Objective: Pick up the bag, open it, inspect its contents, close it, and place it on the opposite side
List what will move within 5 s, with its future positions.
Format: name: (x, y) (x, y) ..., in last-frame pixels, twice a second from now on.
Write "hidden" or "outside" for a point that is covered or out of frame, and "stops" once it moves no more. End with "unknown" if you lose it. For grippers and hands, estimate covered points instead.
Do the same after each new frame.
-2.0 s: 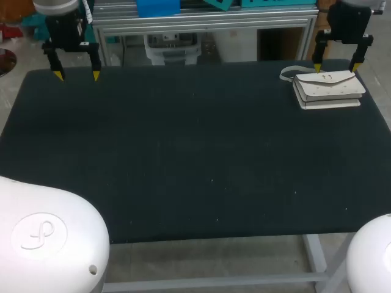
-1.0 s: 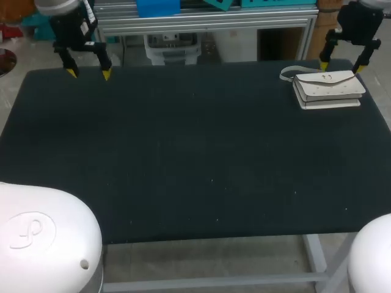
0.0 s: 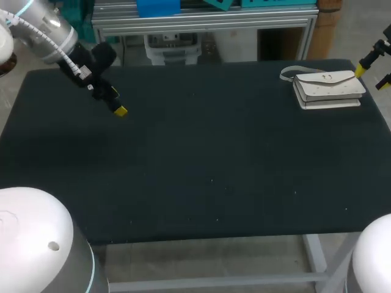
white handbag: (327, 89) (327, 89) (327, 89) (327, 89) (327, 89) (326, 89) (320, 91) (306, 99) (292, 106) (271, 117) (245, 135)
robot's left gripper: (117, 101) (126, 107) (134, 112) (141, 116) (140, 119) (139, 121) (138, 123) stops
robot's right gripper: (370, 81) (378, 82) (376, 86) (370, 87) (367, 87) (360, 83) (351, 88) (334, 92) (315, 102) (305, 108) (277, 125)

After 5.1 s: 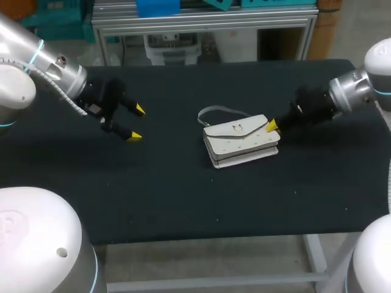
white handbag: (239, 139) (224, 140) (208, 134) (201, 135) (193, 139) stops
robot's left gripper: (138, 123) (138, 123) (138, 123) (138, 123) (138, 123) (138, 123) (138, 123) (138, 123) (148, 122) (157, 124) (160, 120)
robot's right gripper: (272, 130) (257, 134) (241, 132) (232, 131) (224, 138) (230, 135) (239, 132) (239, 135) (229, 136) (223, 144) (223, 147)

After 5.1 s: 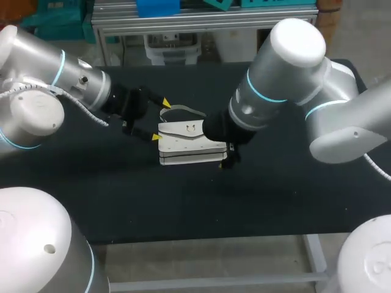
robot's left gripper: (162, 120) (170, 126) (173, 126) (174, 129) (175, 128) (181, 128) (181, 133) (183, 127) (179, 123) (178, 121) (175, 114)
robot's right gripper: (222, 149) (218, 145) (217, 144) stops

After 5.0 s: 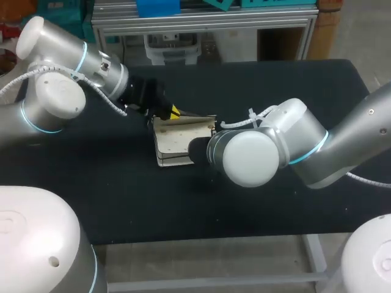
white handbag: (188, 139) (189, 139) (189, 139) (189, 139) (188, 138) (188, 137) (186, 130) (187, 128) (191, 128) (195, 129) (195, 128)
robot's left gripper: (175, 114) (177, 123) (179, 121) (180, 118) (180, 118) (180, 113) (180, 104) (181, 96) (181, 96) (187, 97) (186, 94)
robot's right gripper: (214, 145) (214, 145) (214, 145) (214, 145) (214, 145) (213, 144) (213, 141) (217, 135) (219, 129) (218, 119) (214, 113)

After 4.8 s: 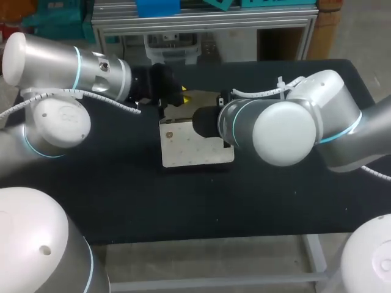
white handbag: (195, 129) (194, 125) (193, 120) (194, 125) (193, 124) (190, 124) (188, 124) stops
robot's right gripper: (216, 114) (211, 117) (209, 127) (209, 114) (208, 114) (205, 122) stops

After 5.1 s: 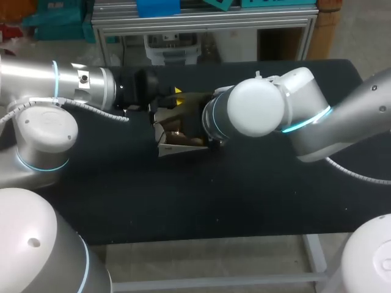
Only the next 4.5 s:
white handbag: (187, 123) (187, 123) (188, 125) (191, 131) (196, 137) (198, 137) (201, 139) (203, 141) (204, 142) (206, 142)
robot's left gripper: (181, 97) (181, 97) (181, 97) (184, 99) (187, 108) (193, 104) (195, 113) (196, 116) (198, 116) (203, 117)
robot's right gripper: (204, 123) (204, 123) (203, 119) (203, 114) (211, 122) (216, 131) (218, 144) (221, 163) (226, 166) (227, 164)

